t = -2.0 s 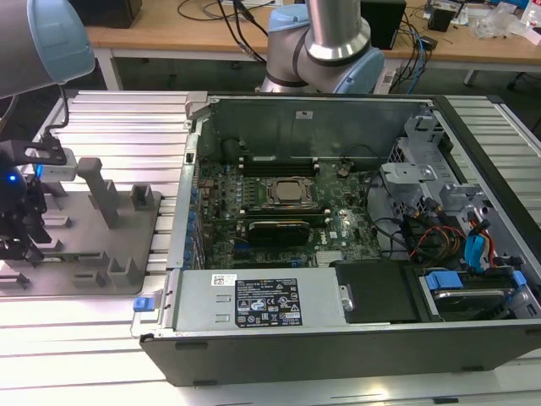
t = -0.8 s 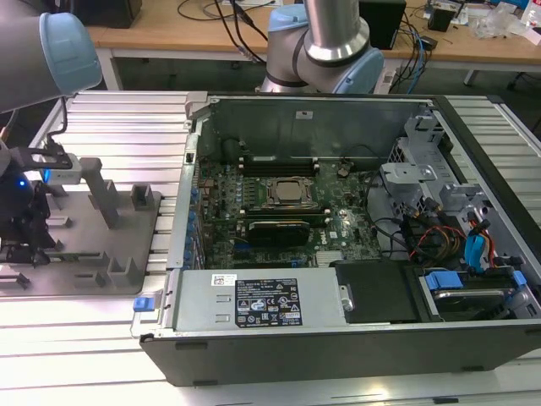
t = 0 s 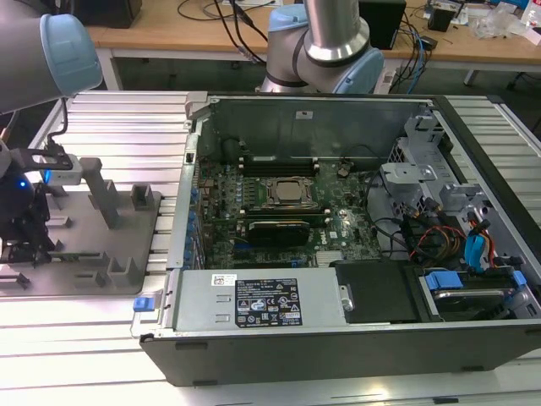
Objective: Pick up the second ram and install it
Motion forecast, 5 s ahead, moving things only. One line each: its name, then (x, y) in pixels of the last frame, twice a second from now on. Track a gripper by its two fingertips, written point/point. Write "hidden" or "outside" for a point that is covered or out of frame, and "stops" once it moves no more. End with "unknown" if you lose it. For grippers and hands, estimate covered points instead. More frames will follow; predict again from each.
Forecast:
green RAM stick: (56, 257) (56, 257) (56, 257) (56, 257) (57, 256) (56, 256) (56, 256) (56, 256) (56, 256) (53, 253) (49, 248)
gripper: (41, 269)/(39, 278) (41, 268)/(38, 277) (41, 268)/(38, 277) (40, 271)/(39, 274) (39, 271)/(38, 274) (39, 272)/(39, 272) (39, 272)/(39, 272) (39, 272)/(39, 272) (39, 272)/(39, 272) (38, 270)/(38, 270) (33, 265)/(33, 265)

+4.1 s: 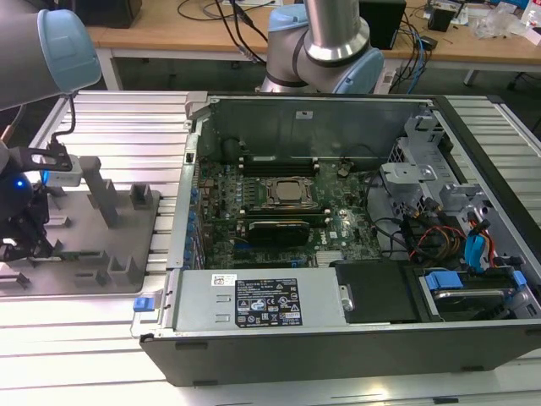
green RAM stick: (56, 256) (52, 252) (48, 247) (44, 243) (40, 239) (35, 232) (32, 227) (29, 223) (25, 219) (22, 216) (20, 213)
gripper: (39, 272)/(39, 272) (37, 269)/(37, 269) (32, 264)/(32, 264) (27, 258)/(27, 258) (22, 253)/(22, 253) (18, 248)/(18, 248) (13, 243)/(13, 243) (10, 239)/(10, 239) (6, 235)/(6, 235) (3, 232)/(3, 232) (1, 229)/(1, 229)

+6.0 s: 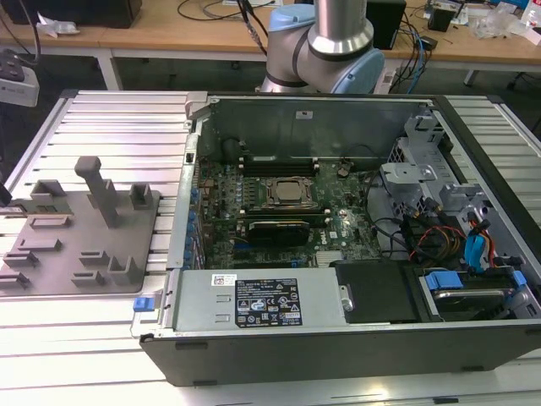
green RAM stick: (16, 207) (14, 205) (13, 203) (11, 201) (9, 198) (6, 194) (3, 189) (1, 184) (0, 178) (0, 171) (0, 165)

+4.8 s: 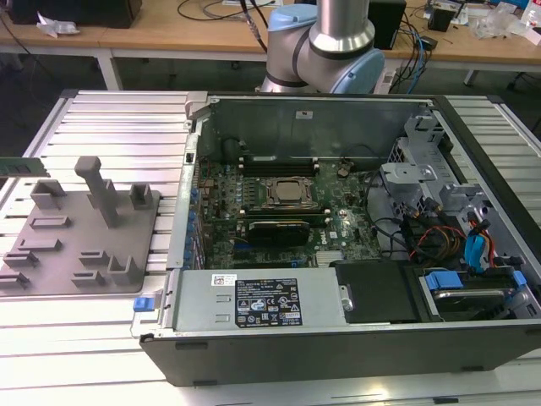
green RAM stick: (0, 167) (0, 160) (0, 154) (0, 149) (0, 144) stops

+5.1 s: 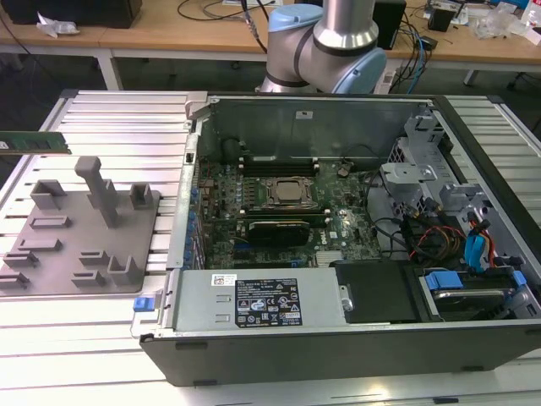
green RAM stick: (1, 143) (13, 143) (25, 143) (41, 143) (61, 143) (87, 143) (112, 143) (134, 143) (154, 143) (172, 143) (203, 145)
gripper: outside outside (8, 158)/(8, 158) (16, 158)/(16, 158) (39, 157)/(39, 157) (60, 157)/(60, 157) (93, 156)/(93, 156) (120, 156)/(120, 156) (134, 155)/(134, 155) (150, 155)/(150, 155) (180, 155)/(180, 155)

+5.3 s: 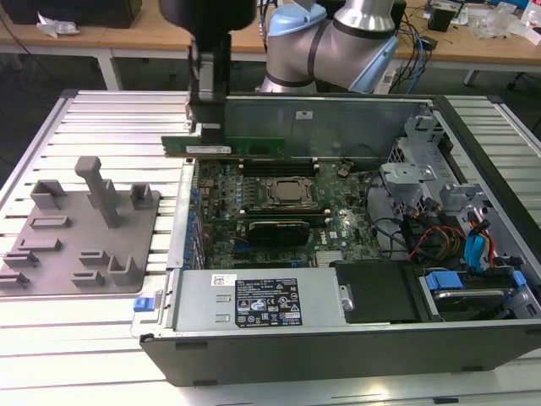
green RAM stick: (224, 147) (250, 149) (269, 150) (284, 151) (299, 153) (315, 154) (327, 155) (339, 156) (351, 156) (344, 159) (338, 162)
gripper: (202, 157)/(202, 157) (238, 160)/(238, 160) (258, 160)/(258, 160) (270, 161)/(270, 161) (288, 161)/(288, 161) (304, 162)/(304, 162) (314, 163)/(314, 163) (323, 163)/(323, 163) (337, 164)/(337, 164) (352, 166)/(352, 166) (342, 167)/(342, 167)

